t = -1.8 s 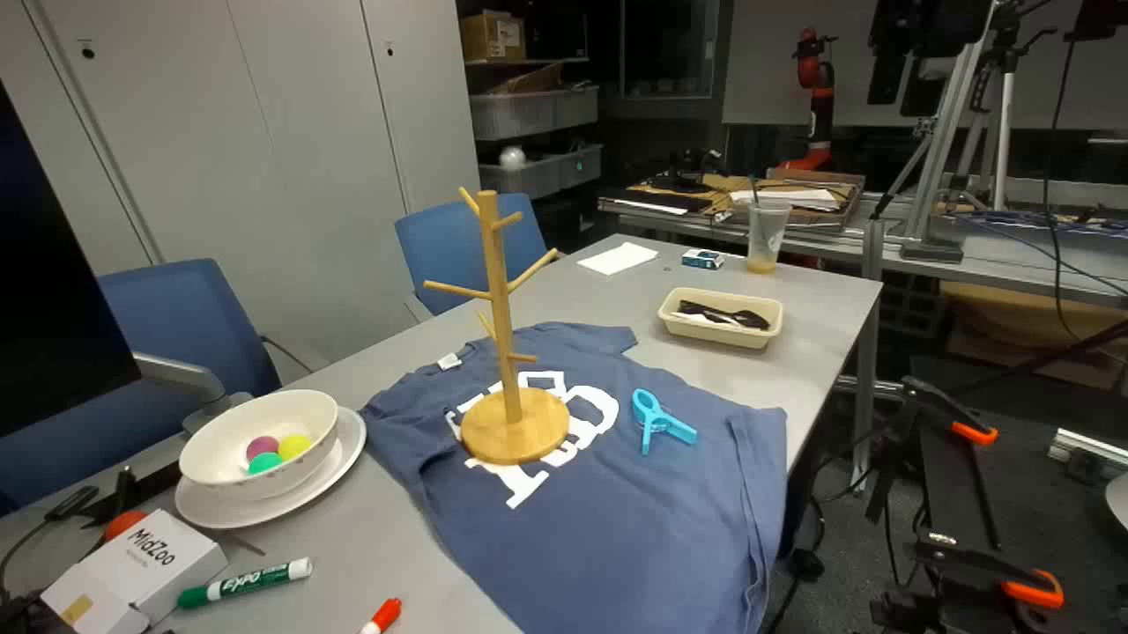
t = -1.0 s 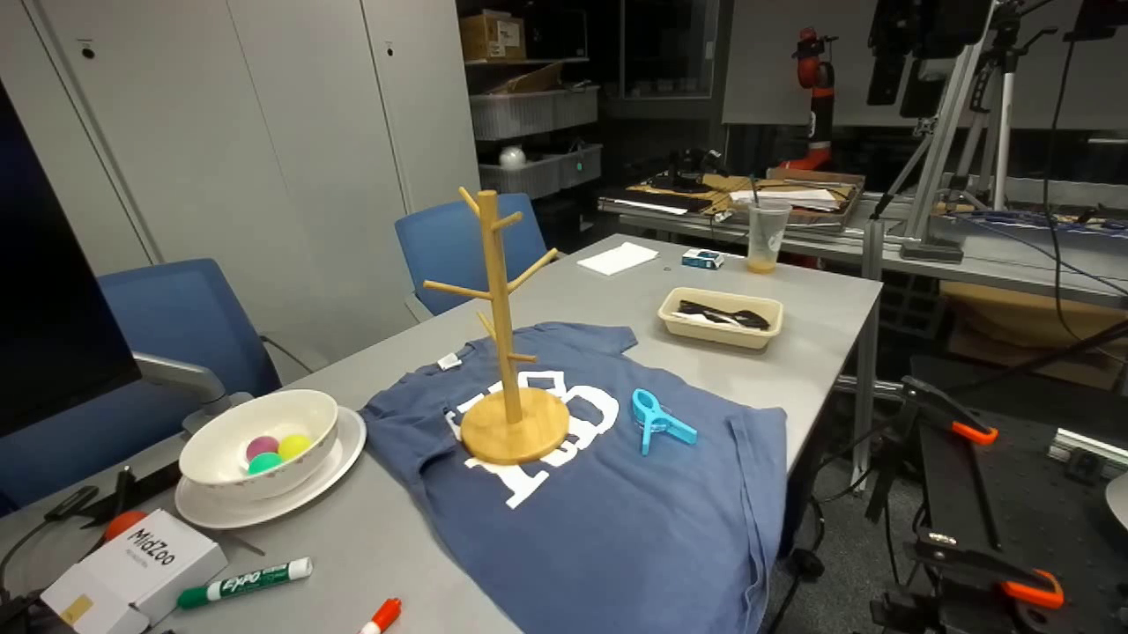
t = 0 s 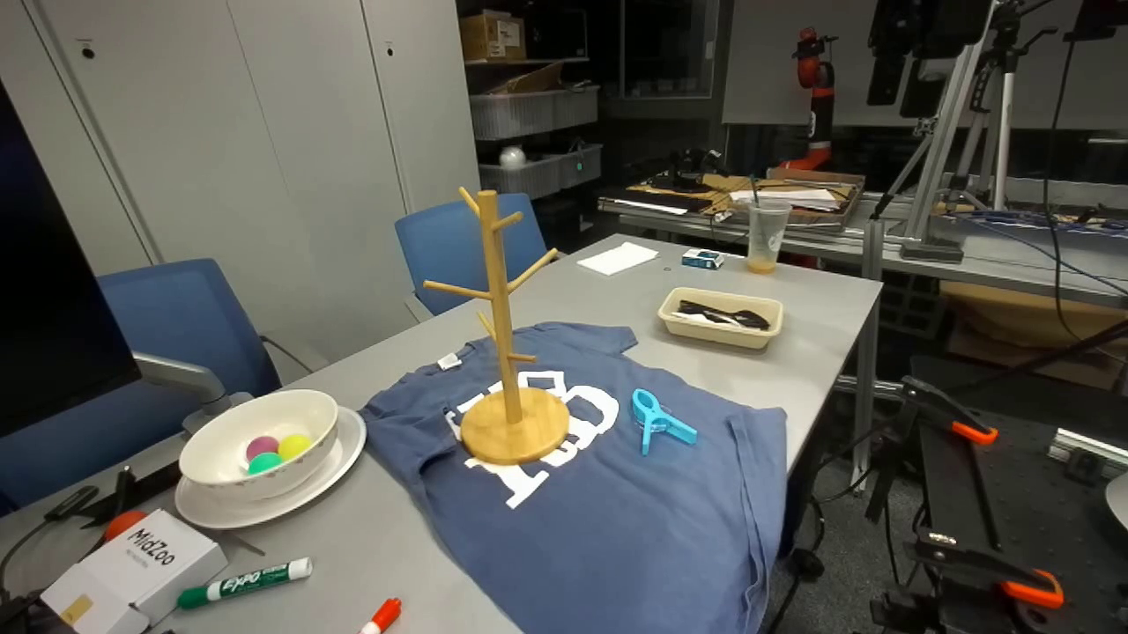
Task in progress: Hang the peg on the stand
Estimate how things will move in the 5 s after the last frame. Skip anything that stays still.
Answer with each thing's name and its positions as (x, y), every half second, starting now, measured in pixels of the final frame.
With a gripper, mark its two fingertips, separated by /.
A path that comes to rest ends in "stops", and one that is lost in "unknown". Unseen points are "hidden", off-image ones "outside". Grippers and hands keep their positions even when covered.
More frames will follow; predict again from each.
gripper: (879, 100)/(912, 113) (879, 100)/(912, 113) (879, 100)/(912, 113) (879, 100)/(912, 113) (879, 100)/(912, 113) (879, 100)/(912, 113) (845, 132)/(858, 150) (787, 191)/(766, 214) (759, 244)/(721, 264) (759, 244)/(720, 264) (749, 266)/(709, 289)

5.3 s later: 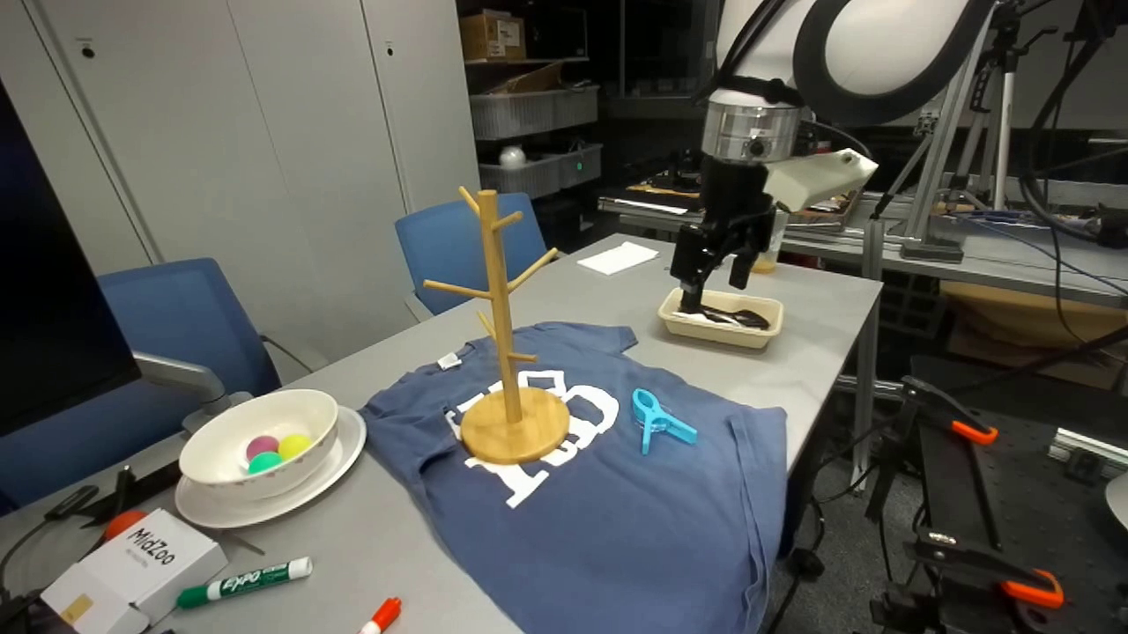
blue plastic peg: (657, 419) (657, 419) (657, 419) (657, 419) (657, 419) (658, 419) (658, 419) (660, 419) (674, 412) (689, 402) (710, 362)
gripper: (734, 285)/(692, 306) (711, 326)/(665, 344) (690, 366)/(638, 382) (684, 393)/(633, 409) (688, 392)/(637, 408) (694, 401)/(643, 417) (686, 405)/(636, 421) (675, 417)/(641, 427) (674, 414)/(642, 424) (699, 399)/(667, 411) (715, 347)/(687, 362)

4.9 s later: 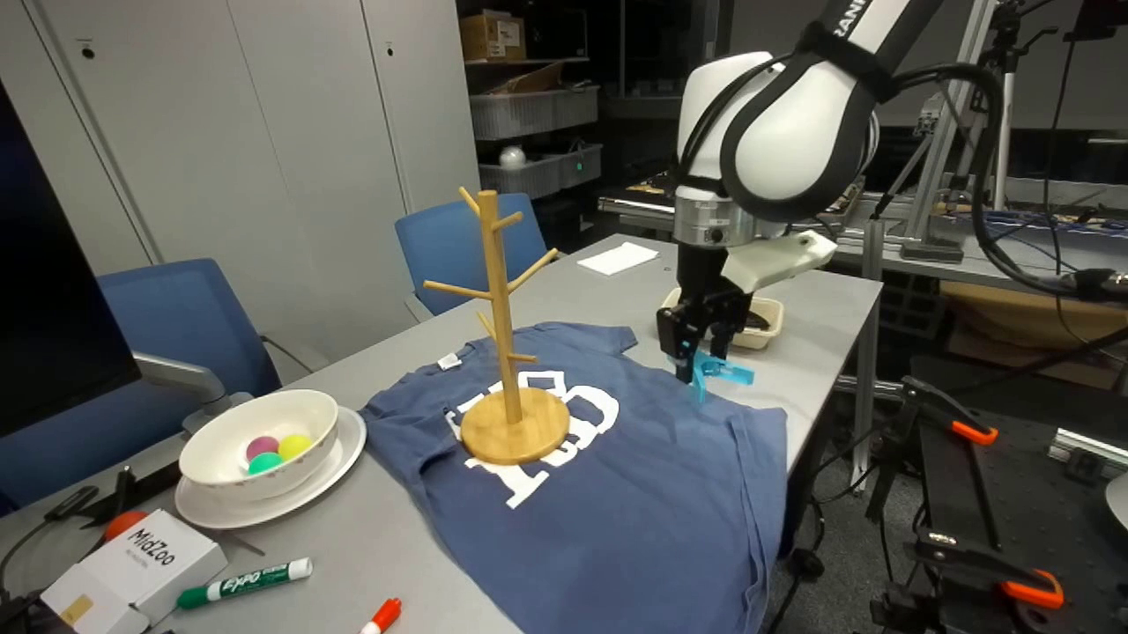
blue plastic peg: (710, 366) (710, 349) (698, 331) (662, 282) (634, 252) (622, 251) (609, 239) (595, 242) (583, 255) (573, 250) (568, 247)
gripper: (715, 362)/(685, 377) (718, 347)/(689, 362) (706, 328)/(678, 341) (670, 269)/(644, 277) (635, 253)/(609, 255) (632, 257)/(607, 259) (617, 245)/(591, 238) (601, 251)/(578, 237) (592, 271)/(569, 257) (580, 259)/(557, 244) (574, 258)/(551, 243)

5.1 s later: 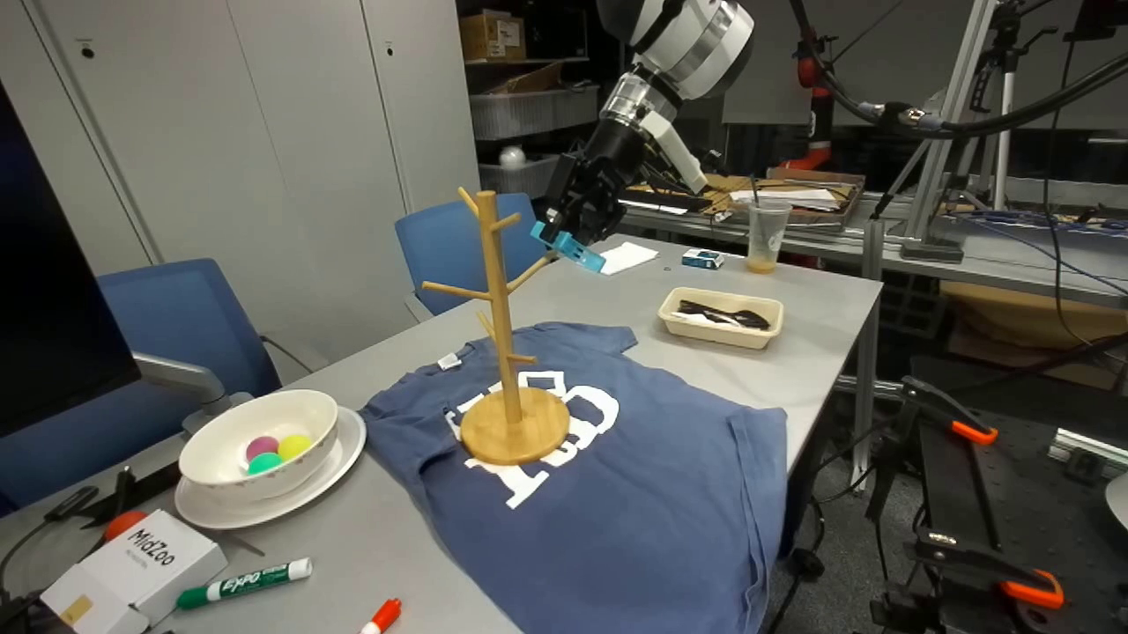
blue plastic peg: (567, 247) (576, 249) (582, 252) (585, 257) (583, 260) (574, 263) (567, 266) (544, 275) (521, 295) (520, 309) (525, 313)
gripper: (574, 258)/(551, 243) (580, 260)/(558, 245) (593, 264)/(570, 249) (593, 268)/(571, 254) (590, 273)/(567, 259) (582, 275)/(560, 262) (574, 279)/(552, 266) (574, 283)/(548, 268) (583, 291)/(548, 271) (590, 286)/(555, 273) (601, 256)/(566, 252)

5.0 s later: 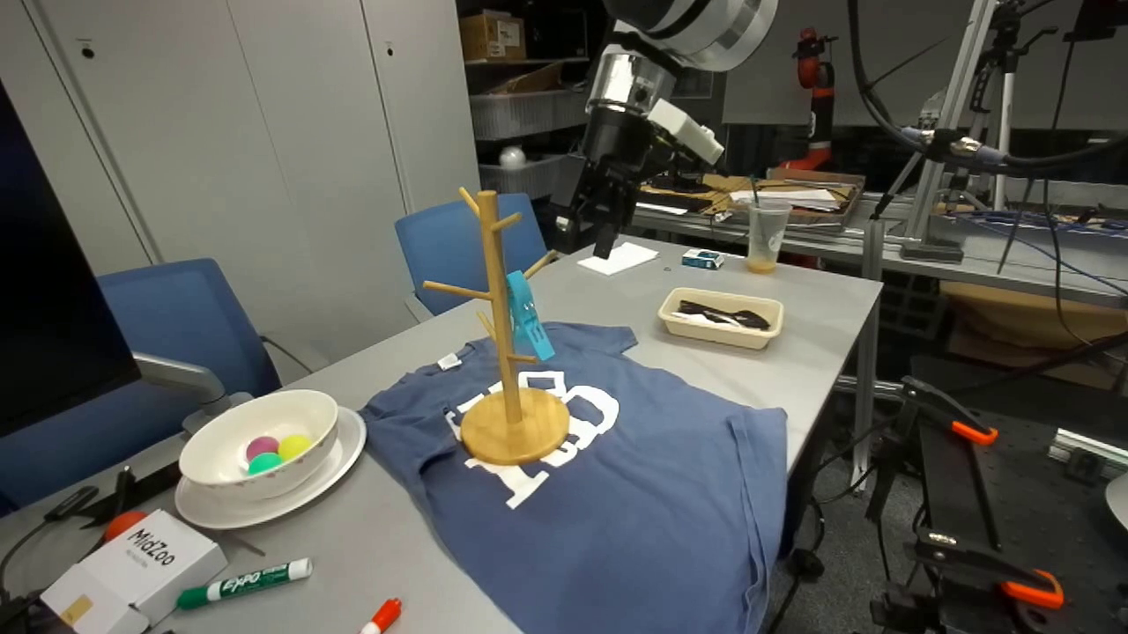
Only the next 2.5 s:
gripper: (601, 256)/(566, 252) (620, 216)/(586, 220) (643, 174)/(611, 183) (664, 148)/(635, 157) (678, 137)/(649, 146) (678, 138)/(650, 147)

